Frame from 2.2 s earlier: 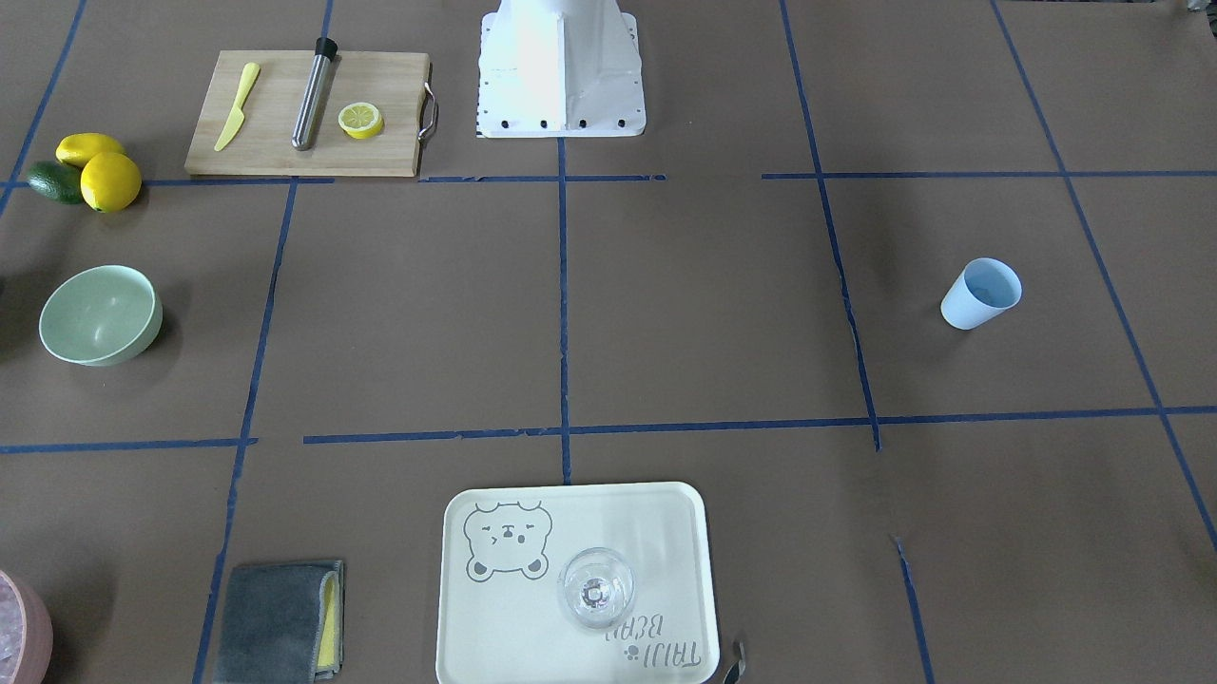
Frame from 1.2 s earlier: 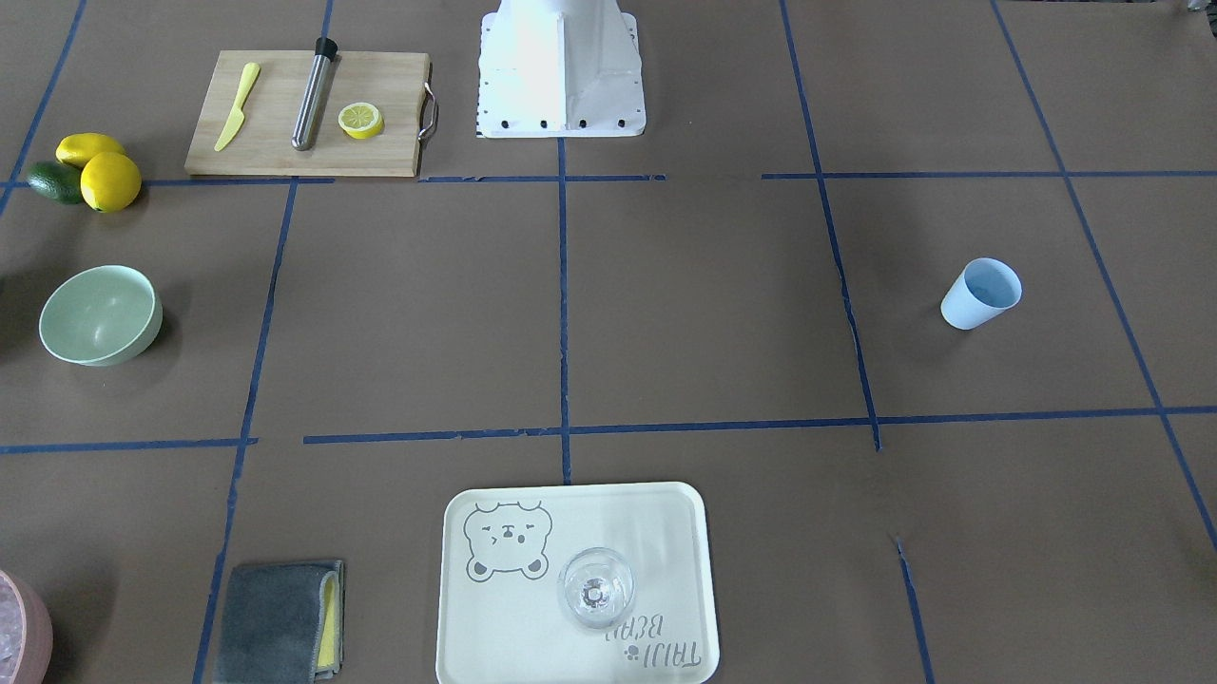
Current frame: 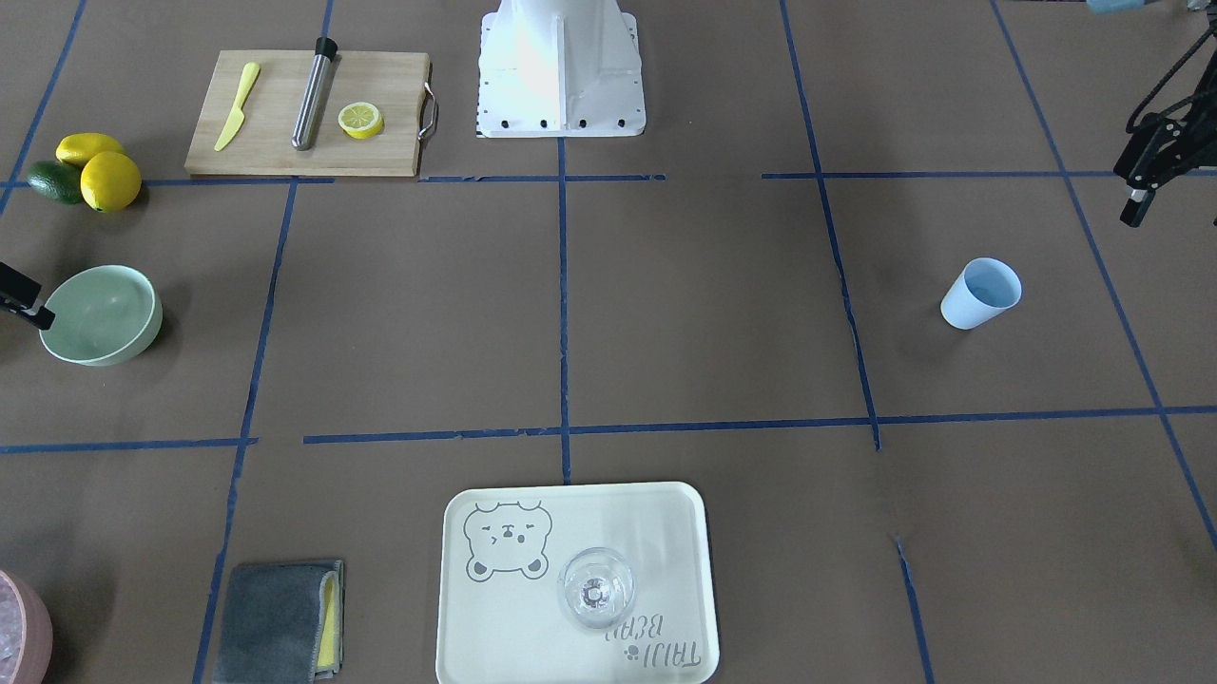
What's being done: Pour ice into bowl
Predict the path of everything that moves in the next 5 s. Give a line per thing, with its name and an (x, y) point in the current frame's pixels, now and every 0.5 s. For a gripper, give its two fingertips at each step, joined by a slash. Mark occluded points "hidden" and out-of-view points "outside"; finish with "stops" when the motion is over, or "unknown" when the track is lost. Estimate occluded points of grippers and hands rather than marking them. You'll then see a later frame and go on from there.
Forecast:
light green bowl: (101, 315) (101, 315) (106, 313) (126, 304) (145, 295) (389, 282) (566, 257) (630, 281) (683, 299) (687, 295) (690, 291)
robot's left gripper: outside/(1137, 221) (1207, 198)/(1121, 193) (1195, 202)/(1109, 197) (1175, 208)/(1090, 204) (1114, 217)/(1035, 218) (1078, 208)/(1009, 212) (1010, 242)/(949, 247) (1004, 266)/(942, 273) (1002, 283)/(941, 291) (998, 293)/(938, 302) (1014, 305)/(958, 316)
robot's right gripper: (36, 325)/outside (84, 311)/(21, 315) (84, 314)/(31, 316) (76, 316)/(73, 316) (133, 298)/(131, 298) (310, 290)/(307, 290) (507, 256)/(504, 256) (608, 286)/(605, 286) (640, 293)/(637, 293) (653, 285)/(637, 284) (674, 282)/(618, 280)

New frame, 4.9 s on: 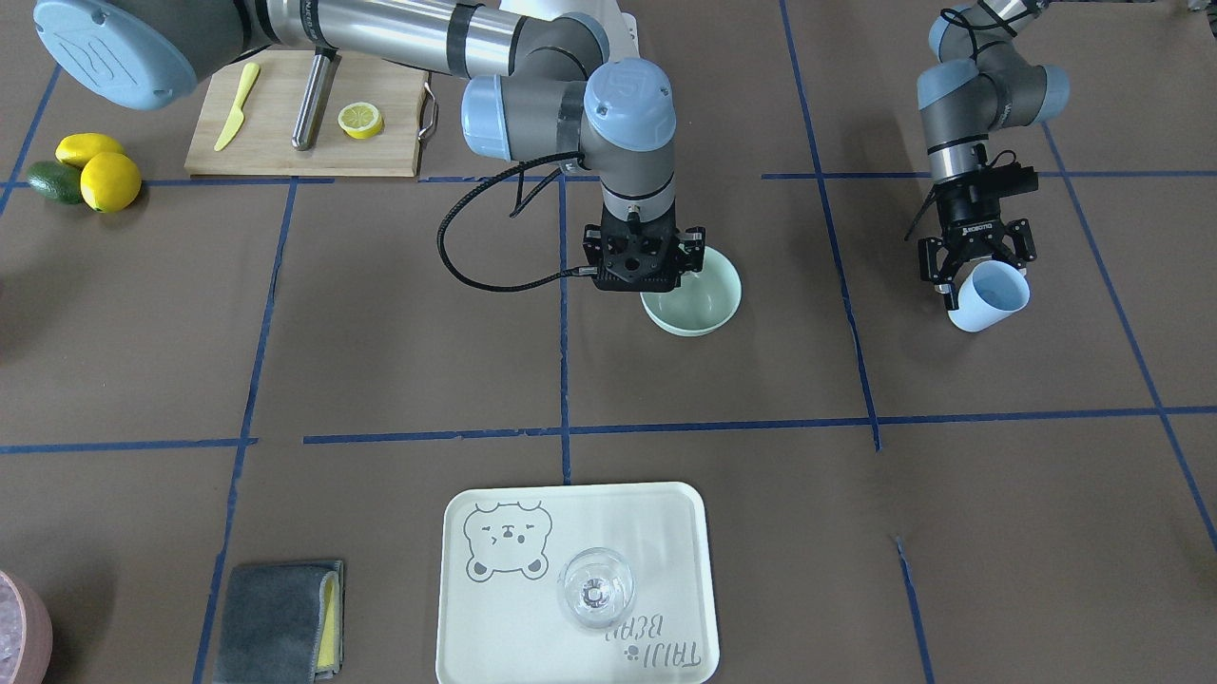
light blue cup: (989, 296) (961, 292) (933, 287) (892, 272) (851, 256) (825, 247) (807, 241) (790, 235) stops
robot's left gripper: (1015, 303)/(957, 314) (985, 316)/(940, 323) (951, 301)/(901, 304) (902, 300)/(847, 302) (878, 272)/(822, 280) (853, 236)/(803, 254) (832, 223)/(802, 251) (798, 224)/(787, 253) stops
robot's right gripper: (672, 282)/(621, 280) (643, 293)/(574, 291) (545, 291)/(478, 292) (500, 291)/(436, 296) (498, 284)/(434, 291) (501, 279)/(438, 286) (503, 277)/(440, 285) (505, 275)/(442, 283) stops

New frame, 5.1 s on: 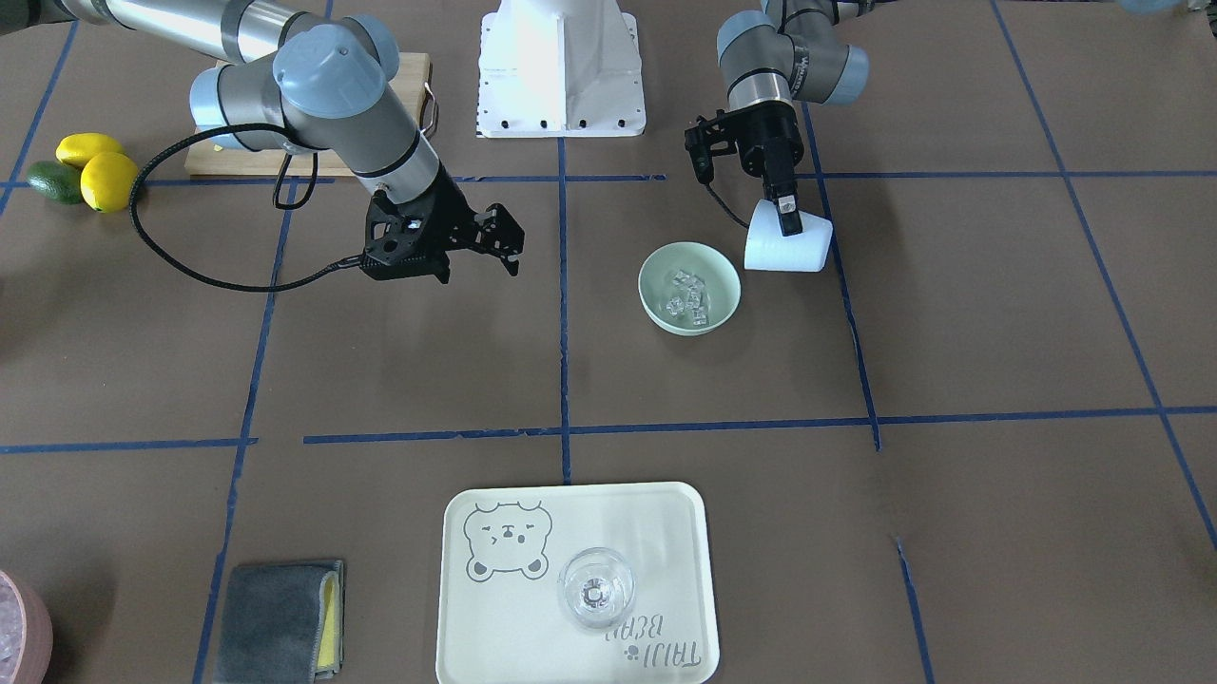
light blue cup: (785, 237) (791, 234) (797, 229) (791, 226) (780, 222) (769, 219) (816, 217) (880, 215) (958, 219) (1021, 226) (1045, 240)
robot's left gripper: (792, 230)/(795, 257) (795, 222)/(804, 250) (799, 214)/(813, 243) (806, 206)/(814, 238) (790, 218)/(792, 245) (774, 213)/(771, 236) (818, 222)/(790, 234) (940, 226)/(887, 230) (1025, 230)/(963, 227) (1048, 244)/(992, 242) (1105, 263)/(1050, 270)
robot's right gripper: (513, 271)/(449, 279) (514, 270)/(451, 278) (518, 266)/(454, 274) (519, 264)/(456, 272) (523, 262)/(460, 270) (529, 259)/(466, 268) (536, 255)/(473, 264) (564, 242)/(501, 252) (577, 234)/(515, 245) (587, 232)/(525, 242) (603, 232)/(540, 243)

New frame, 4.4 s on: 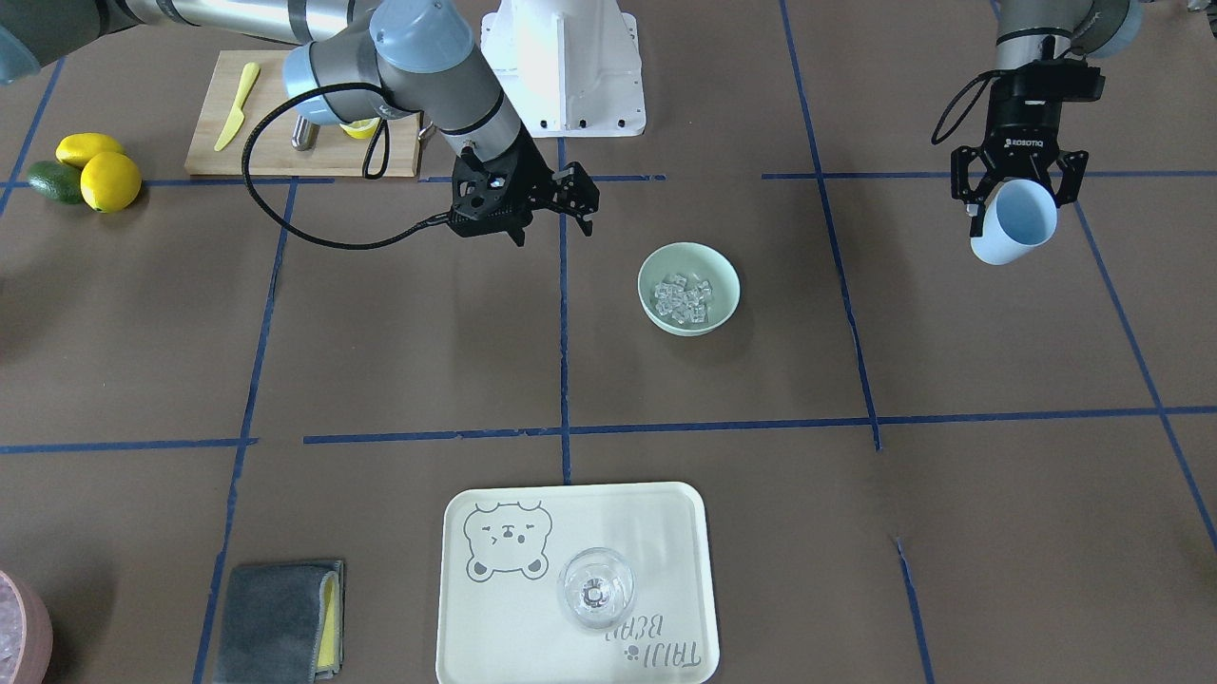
light green bowl: (688, 289) (688, 289) (688, 289) (689, 289) (693, 289) (689, 285) (681, 280) (673, 275) (658, 273) (633, 270) (595, 265)
light blue cup: (1014, 222) (1038, 236) (1062, 250) (1083, 263) (1072, 267) (1050, 270) (1022, 274) (994, 278) stops
clear ice cubes: (683, 298) (683, 298) (683, 298) (683, 298) (687, 300) (683, 298) (675, 294) (668, 290) (654, 288) (632, 286) (597, 282)
robot's left gripper: (1038, 241)/(980, 237) (1092, 256)/(1037, 260) (1114, 271)/(1059, 281) (1108, 274)/(1053, 284) (1096, 278)/(1042, 287) (1046, 288)/(997, 294) (1005, 290)/(958, 296) (1009, 289)/(960, 295) (1029, 284)/(964, 294) (1030, 273)/(965, 282) (1049, 247)/(978, 256)
robot's right gripper: (585, 232)/(523, 242) (594, 230)/(531, 241) (656, 264)/(592, 271) (686, 295)/(626, 298) (673, 299)/(635, 300) (662, 298)/(659, 298) (653, 293)/(650, 293) (624, 285)/(621, 285) (611, 277)/(608, 277) (590, 278)/(587, 279) (552, 274)/(549, 274)

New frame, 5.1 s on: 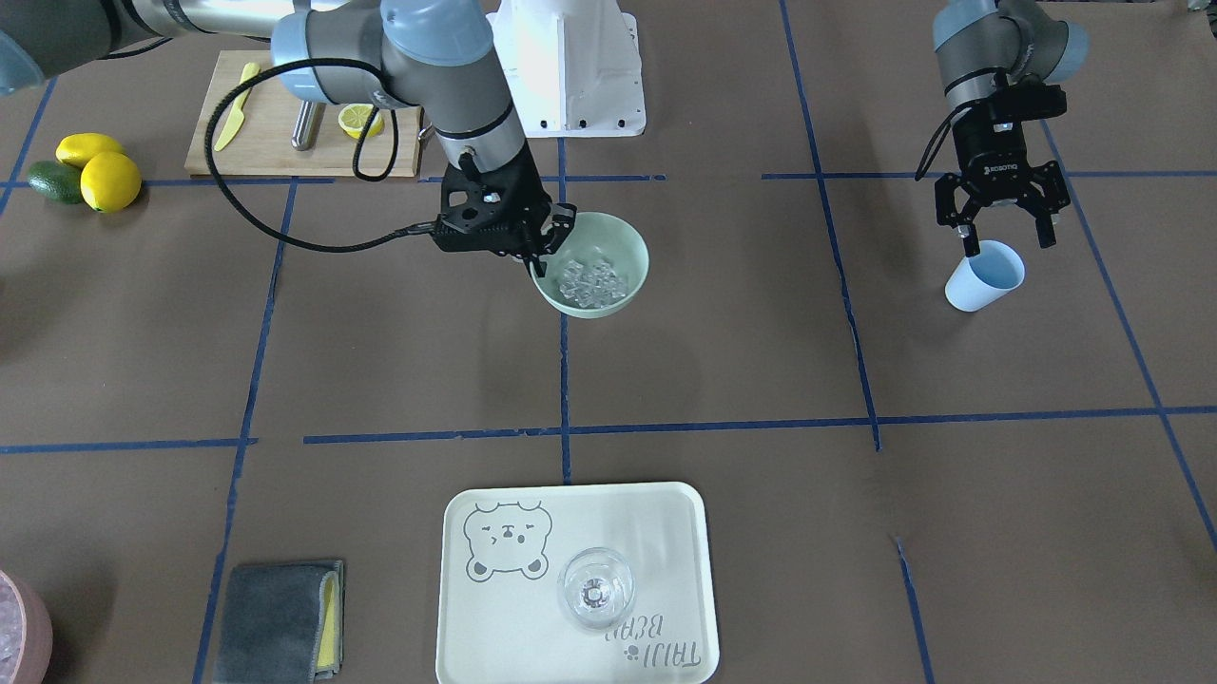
light green bowl: (590, 264) (464, 264) (342, 270) (232, 293) (123, 316) (110, 315) (103, 314) stops
clear ice cubes: (591, 281) (471, 279) (355, 283) (249, 304) (143, 326) (132, 324) (127, 320) stops
robot's left gripper: (1053, 244)/(980, 253) (1110, 238)/(1022, 251) (1154, 265)/(1052, 286) outside/(1116, 305) outside outside outside outside outside outside outside
robot's right gripper: (538, 271)/(535, 272) (423, 260)/(420, 260) (301, 278)/(298, 279) (147, 293)/(143, 293) (74, 327)/(70, 328) (53, 325)/(50, 325) (83, 305)/(44, 312) (14, 291)/outside outside outside outside

